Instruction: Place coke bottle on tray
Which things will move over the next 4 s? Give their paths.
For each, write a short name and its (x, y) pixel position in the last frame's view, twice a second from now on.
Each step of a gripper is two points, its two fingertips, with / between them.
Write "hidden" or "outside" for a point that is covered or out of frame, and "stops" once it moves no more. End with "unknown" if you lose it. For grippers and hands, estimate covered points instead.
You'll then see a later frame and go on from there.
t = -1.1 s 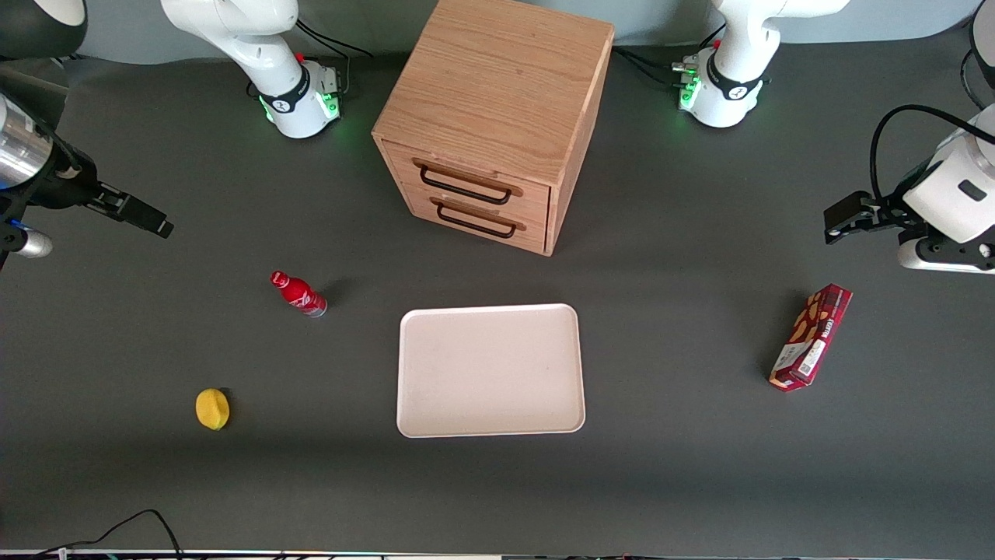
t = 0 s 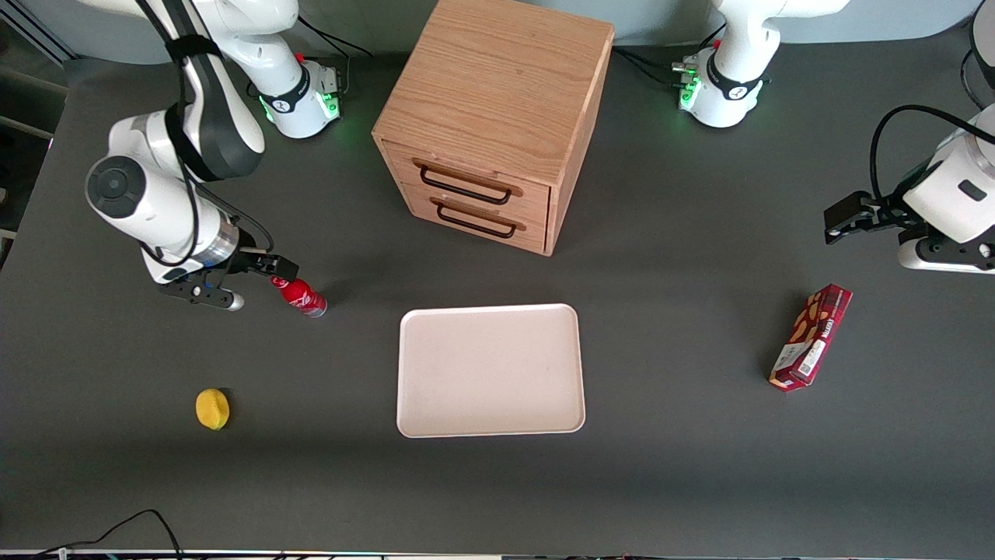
red coke bottle: (300, 296) (300, 296) (300, 296) (298, 300) (332, 329) (409, 391) stops
gripper: (250, 269)/(293, 278) (269, 281)/(298, 288) (275, 282)/(289, 284) (207, 259)/(225, 263) (315, 330)/(329, 339) (388, 382)/(400, 392) (360, 367)/(393, 394) (182, 228)/(242, 247) (121, 181)/(175, 193)

